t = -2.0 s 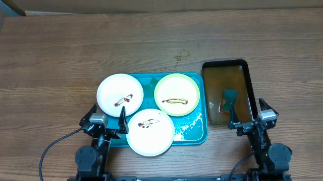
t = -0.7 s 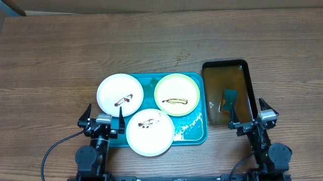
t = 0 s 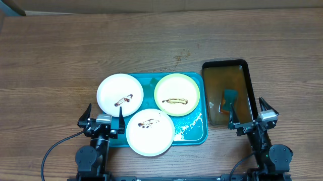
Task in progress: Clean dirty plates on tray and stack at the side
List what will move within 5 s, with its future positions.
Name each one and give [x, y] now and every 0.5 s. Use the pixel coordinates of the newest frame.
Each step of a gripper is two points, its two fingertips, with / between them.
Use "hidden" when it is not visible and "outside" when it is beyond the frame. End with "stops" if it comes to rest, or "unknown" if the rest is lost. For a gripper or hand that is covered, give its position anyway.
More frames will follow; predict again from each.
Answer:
robot's left gripper: [91, 105]/[119, 108] [90, 110]/[117, 111] [95, 111]/[123, 112] [106, 117]/[130, 112] [111, 123]/[135, 117] [111, 123]/[135, 117] [112, 125]/[134, 118] [121, 137]/[139, 133] [121, 140]/[138, 135] [128, 139]/[132, 138] [130, 137]/[131, 137]
robot's right gripper: [231, 104]/[259, 98] [233, 107]/[257, 106] [236, 101]/[261, 104] [229, 91]/[250, 96] [226, 97]/[241, 102] [225, 103]/[233, 106] [229, 105]/[229, 105] [229, 105]/[229, 105] [230, 106]/[230, 106] [230, 108]/[230, 108] [233, 104]/[233, 105]

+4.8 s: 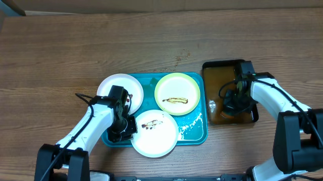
white plate with brown smear: [154, 133] [155, 131] [155, 131] [155, 131] [155, 131] [156, 131] [157, 132] [158, 133] [154, 129] [149, 125] [131, 113]
green and orange sponge: [229, 105] [222, 98] [169, 114] [148, 121] [150, 122] [153, 123] [158, 124] [175, 126] [194, 115] [213, 104] [237, 97]
robot's left gripper: [130, 138]/[130, 138] [131, 135]/[131, 135] [131, 135]/[131, 135] [131, 135]/[131, 135] [131, 135]/[131, 135] [131, 135]/[131, 135] [131, 135]/[131, 135] [134, 135]/[134, 135] [132, 135]/[132, 135] [123, 126]/[123, 126] [108, 112]/[108, 112]
robot's right gripper: [231, 109]/[231, 109] [220, 100]/[220, 100] [168, 116]/[169, 116] [147, 122]/[147, 122] [145, 123]/[146, 123] [145, 128]/[145, 128] [161, 123]/[161, 123] [178, 127]/[178, 127] [188, 113]/[188, 113] [218, 102]/[218, 102] [241, 98]/[241, 98]

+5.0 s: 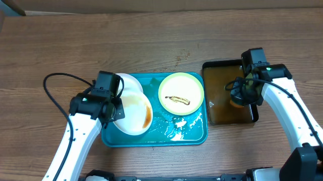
white plate with brown smear: [131, 113] [129, 95] [147, 128] [150, 129] [152, 130] [153, 130] [155, 129] [154, 124] [147, 117] [133, 102] [136, 92]
robot's left gripper: [108, 112]/[108, 112] [108, 96]/[108, 96] [129, 92]/[130, 92] [128, 107]/[138, 109] [124, 136]/[142, 131] [126, 141]/[138, 135] [130, 140]/[135, 137] [134, 137]/[134, 137] [123, 117]/[123, 117] [110, 101]/[110, 101] [118, 91]/[118, 91]

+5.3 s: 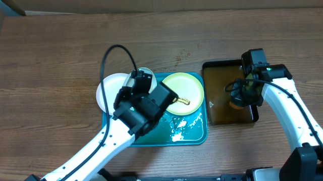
white plate with brown smear: [140, 87] [137, 81] [133, 80] [95, 93] [69, 90] [69, 97] [70, 103] stops
pinkish white plate with red smear: [120, 95] [120, 95] [120, 95] [120, 95] [120, 95] [120, 95] [120, 95] [120, 95] [122, 93] [125, 91] [130, 89]
robot's left gripper: [123, 88]/[123, 88] [124, 83]/[124, 83] [120, 82]/[120, 82] [75, 91]/[75, 91] [40, 100]/[40, 100] [41, 108]/[47, 101] [64, 88]/[79, 79] [86, 84]/[99, 80] [94, 92]/[103, 88] [103, 93]/[103, 93] [107, 91]/[107, 91]

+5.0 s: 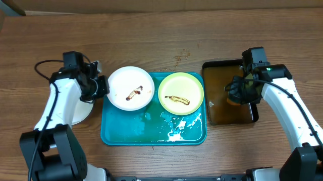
pinkish white plate with red smear: [131, 88] [139, 96] [142, 97] [143, 98] [148, 98] [150, 99] [156, 99] [151, 105] [147, 113] [145, 117] [145, 116]
green and orange sponge: [235, 95] [231, 98] [228, 101] [222, 92] [179, 96] [147, 105] [151, 109] [157, 106] [149, 116] [143, 124] [142, 126]
robot's left gripper: [108, 91]/[108, 91] [118, 97]/[118, 97] [119, 98]/[119, 98] [119, 98]/[119, 98] [125, 99]/[125, 99] [129, 99]/[129, 99] [134, 99]/[134, 99] [128, 106]/[128, 106] [123, 118]/[123, 118] stops
robot's right gripper: [237, 96]/[237, 96] [232, 99]/[232, 99] [228, 105]/[228, 105] [224, 92]/[224, 92] [175, 98]/[175, 98] [148, 108]/[148, 107] [154, 112]/[154, 112] [160, 107]/[160, 107] [149, 121]/[149, 121] [149, 125]/[149, 125] [142, 128]/[142, 128]

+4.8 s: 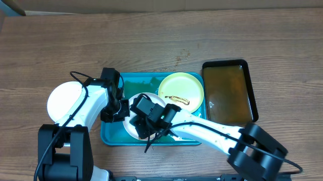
yellow-green plate: [181, 94] [181, 89] [182, 85] stops
green and orange sponge: [139, 127] [147, 125] [154, 121] [157, 111] [153, 109] [153, 114] [149, 114] [180, 96] [215, 88] [229, 97] [224, 96]
robot's right gripper: [143, 128]/[143, 128] [148, 124]/[148, 124] [158, 115]/[159, 114] [162, 106]/[162, 106] [156, 107]/[157, 107] [156, 111]/[156, 111] [152, 112]/[152, 112] [177, 88]/[178, 88] [222, 88]/[224, 88] [230, 99]/[232, 100] [221, 95]/[224, 95]

